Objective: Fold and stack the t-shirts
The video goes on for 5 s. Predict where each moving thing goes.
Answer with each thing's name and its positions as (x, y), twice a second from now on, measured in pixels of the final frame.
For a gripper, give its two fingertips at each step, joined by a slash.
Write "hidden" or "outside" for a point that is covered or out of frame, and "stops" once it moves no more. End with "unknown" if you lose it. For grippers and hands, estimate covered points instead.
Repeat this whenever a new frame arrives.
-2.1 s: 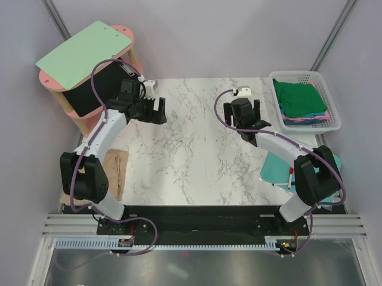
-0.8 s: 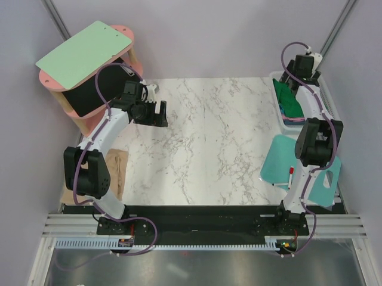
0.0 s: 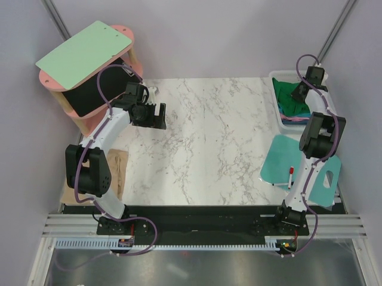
green t-shirt: (298, 98) (290, 87) (222, 95) (185, 143) (185, 143) (185, 143) (187, 142) (194, 132) (205, 109) (206, 107) (181, 142)
robot's left gripper: (148, 125)/(166, 128) (147, 126)/(165, 128) (137, 123)/(157, 125) (155, 123)/(172, 123) (179, 158)/(195, 160) (158, 165)/(177, 163) (167, 169)/(173, 168) (192, 121)/(192, 121) (259, 69)/(259, 69) (161, 70)/(161, 70) (157, 129)/(157, 129)
robot's right gripper: (294, 97)/(294, 97) (295, 68)/(295, 68) (228, 67)/(228, 67) (195, 130)/(211, 129) (206, 122)/(222, 122) (211, 127)/(227, 128) (213, 130)/(230, 131) (243, 123)/(261, 129) (263, 116)/(280, 125) (257, 126)/(273, 134) (221, 137)/(235, 142)

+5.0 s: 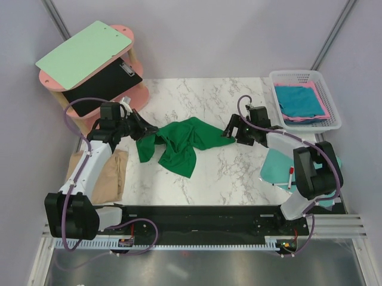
green t-shirt: (181, 142) (182, 140) (185, 139) (191, 139) (191, 138) (198, 115) (195, 137) (194, 145) stops
robot's left gripper: (157, 130)/(157, 130) (155, 127)/(155, 127) (140, 114)/(140, 114) (133, 116)/(133, 116) (143, 99)/(143, 99) (141, 110)/(141, 110) (143, 165)/(155, 156) (142, 140)/(157, 131) (153, 128)/(169, 121) stops
robot's right gripper: (222, 136)/(236, 141) (225, 140)/(225, 140) (255, 107)/(255, 107) (264, 113)/(264, 113) (247, 113)/(247, 113) (252, 121)/(252, 121) (239, 164)/(252, 169) (234, 131)/(252, 134) (242, 126)/(259, 131) (242, 121)/(242, 121) (246, 119)/(246, 119)

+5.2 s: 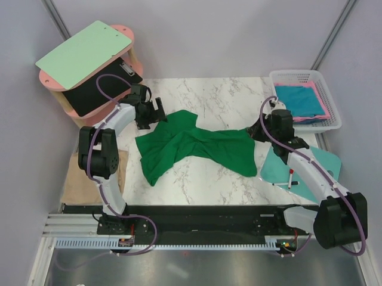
green t-shirt: (193, 146) (187, 148) (187, 148) (187, 146) (181, 116) (188, 132) (188, 137) (188, 142) stops
robot's left gripper: (151, 127)/(167, 121) (154, 123)/(169, 117) (166, 119)/(172, 117) (166, 104)/(166, 104) (143, 81)/(143, 81) (140, 106)/(140, 106) (134, 124)/(134, 124) (134, 129)/(134, 129) (134, 131)/(134, 131) (136, 132)/(136, 132) (136, 134)/(136, 134)
robot's right gripper: (247, 131)/(247, 131) (247, 166)/(247, 166) (247, 165)/(247, 165) (246, 148)/(246, 148) (252, 126)/(252, 126) (245, 154)/(245, 154) (237, 147)/(252, 151) (234, 132)/(244, 139) (235, 129)/(242, 134) (237, 133)/(247, 135) (232, 139)/(242, 140)

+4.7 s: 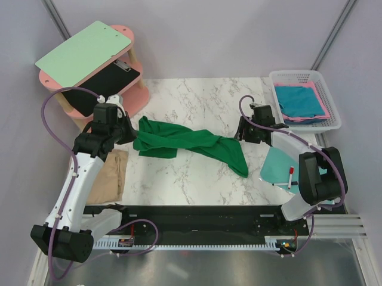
green t-shirt: (188, 143) (188, 143) (189, 142) (190, 142) (198, 130) (191, 128) (193, 164) (194, 167) (193, 150) (192, 148) (191, 153)
robot's left gripper: (136, 133)/(136, 133) (136, 135)/(136, 135) (137, 135)/(137, 135) (137, 136)/(137, 136) (127, 105)/(127, 105) (88, 104)/(88, 104) (70, 112)/(70, 112) (141, 92)/(141, 92) (153, 87)/(153, 87) (148, 94)/(148, 94) (142, 111)/(142, 111)
robot's right gripper: (234, 138)/(245, 139) (231, 140)/(240, 141) (226, 134)/(234, 135) (229, 131)/(229, 131) (254, 88)/(254, 88) (299, 94)/(299, 94) (334, 105)/(334, 105) (259, 111)/(259, 111) (251, 103)/(251, 103) (252, 100)/(252, 100) (252, 114)/(252, 114)

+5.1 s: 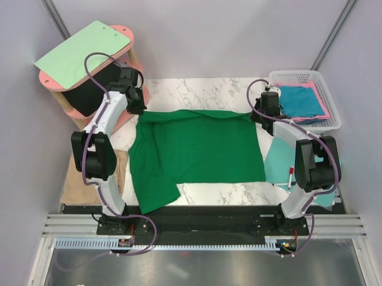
robot's left gripper: (142, 113)/(142, 113) (135, 122)/(135, 122) (123, 132)/(143, 130) (137, 128)/(157, 129) (149, 114)/(163, 115) (150, 121)/(160, 122) (151, 125)/(151, 125) (141, 123)/(148, 123) (136, 128)/(153, 129) (138, 136)/(154, 137) (144, 133)/(159, 133)
robot's right gripper: (252, 114)/(252, 114) (255, 126)/(255, 126) (250, 134)/(258, 136) (245, 126)/(261, 131) (243, 120)/(258, 125) (242, 120)/(257, 124) (241, 120)/(256, 125) (240, 121)/(255, 125) (232, 121)/(238, 122) (204, 124)/(204, 124) (212, 120)/(212, 120)

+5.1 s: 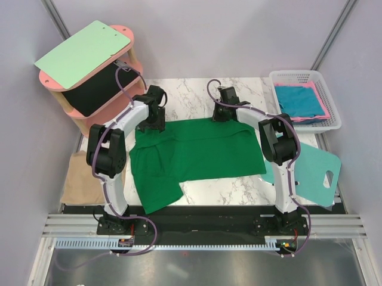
green t-shirt: (190, 155) (193, 154) (194, 155) (195, 154) (197, 151) (202, 149) stops
robot's left gripper: (145, 132)/(160, 132) (162, 134)/(162, 134) (159, 136)/(159, 136) (144, 150)/(164, 151) (161, 129)/(161, 129) (158, 125)/(158, 125) (162, 125)/(162, 125) (166, 123)/(166, 123) (170, 132)/(170, 132) (171, 149)/(171, 149) (169, 118)/(182, 119)
robot's right gripper: (213, 120)/(213, 120) (217, 118)/(217, 118) (217, 118)/(217, 118) (216, 118)/(216, 118) (221, 117)/(221, 117) (227, 116)/(227, 116) stops

